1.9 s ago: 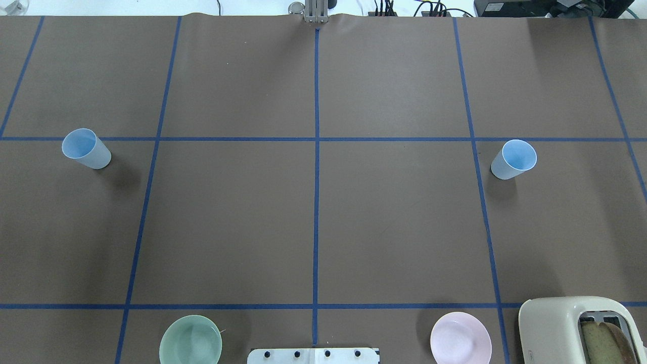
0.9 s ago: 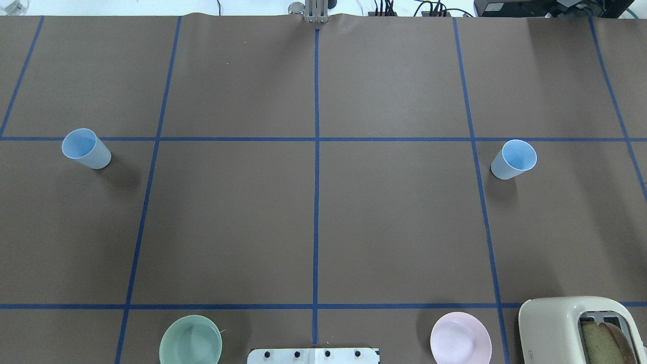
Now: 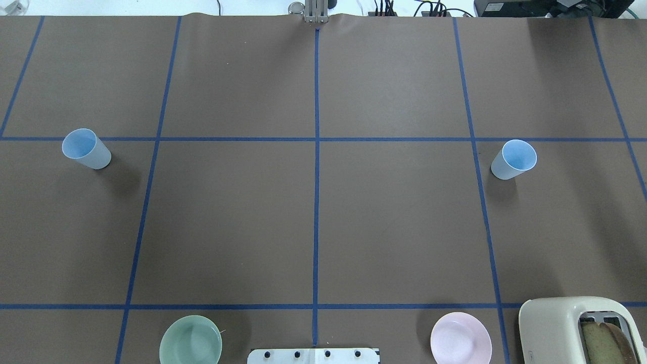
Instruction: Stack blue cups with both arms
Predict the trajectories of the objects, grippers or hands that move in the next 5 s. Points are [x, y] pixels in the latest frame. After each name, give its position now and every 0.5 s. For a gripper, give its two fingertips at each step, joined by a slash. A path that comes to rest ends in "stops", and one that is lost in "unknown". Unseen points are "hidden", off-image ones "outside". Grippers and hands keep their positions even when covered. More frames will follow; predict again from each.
light blue cup: [87, 149] [87, 149] [87, 149] [87, 149] [88, 148] [107, 143] [208, 143] [298, 162] [312, 178] [315, 185] [312, 187]
robot's left gripper: outside [6, 102]/[43, 109] [29, 113]/[63, 122] [50, 127]/[76, 135] [62, 134]/[81, 140] [82, 129]/[83, 129] [171, 117]/[172, 117] [282, 154]/[283, 154] [297, 172]/[298, 172] [300, 178]/[301, 178] [289, 172]/[310, 174]

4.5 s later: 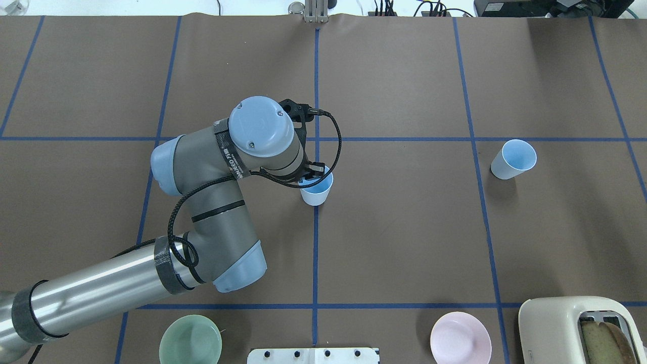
light blue cup: [514, 160] [514, 160] [514, 160] [514, 160] [514, 160] [514, 160] [514, 160] [513, 159] [513, 159] [510, 157] [486, 131]
robot's left gripper: [300, 177]/[301, 177] [291, 174]/[310, 176] [216, 124]/[256, 131] [41, 52]/[84, 69] outside outside outside outside stops
robot's right gripper: outside outside [645, 90]/outside [630, 98]/outside [613, 110]/[646, 104] [571, 133]/[608, 123] [532, 146]/[567, 135] [521, 145]/[552, 135] [522, 149]/[544, 142] [522, 151]/[525, 150] [513, 131]/[513, 131]

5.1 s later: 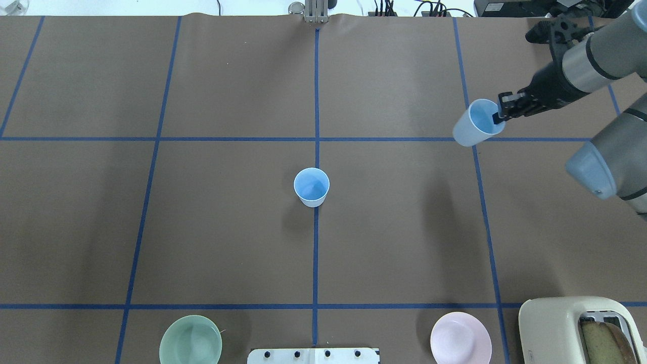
light blue cup: [478, 122] [408, 146] [337, 170] [306, 180] [306, 180] [308, 181] stops
robot's right gripper: [495, 122]/[496, 122] [393, 129]/[394, 129] [326, 172]/[327, 172] [327, 183]/[328, 183] [324, 180]/[326, 180] [326, 179]/[327, 179] [325, 179]/[327, 179] [313, 161]/[345, 165] [407, 85]/[449, 86] [559, 71]/[599, 64] outside

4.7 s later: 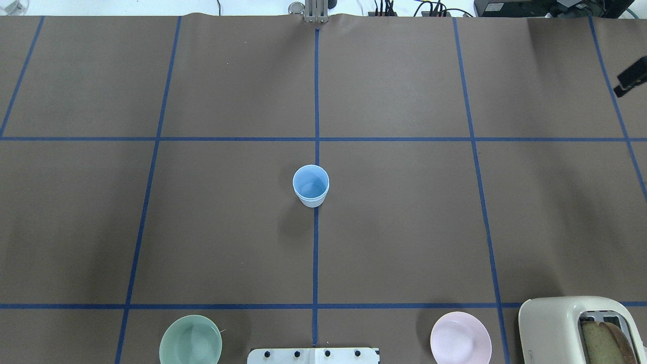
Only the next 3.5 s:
robot's right gripper: [618, 94]/outside outside outside stops

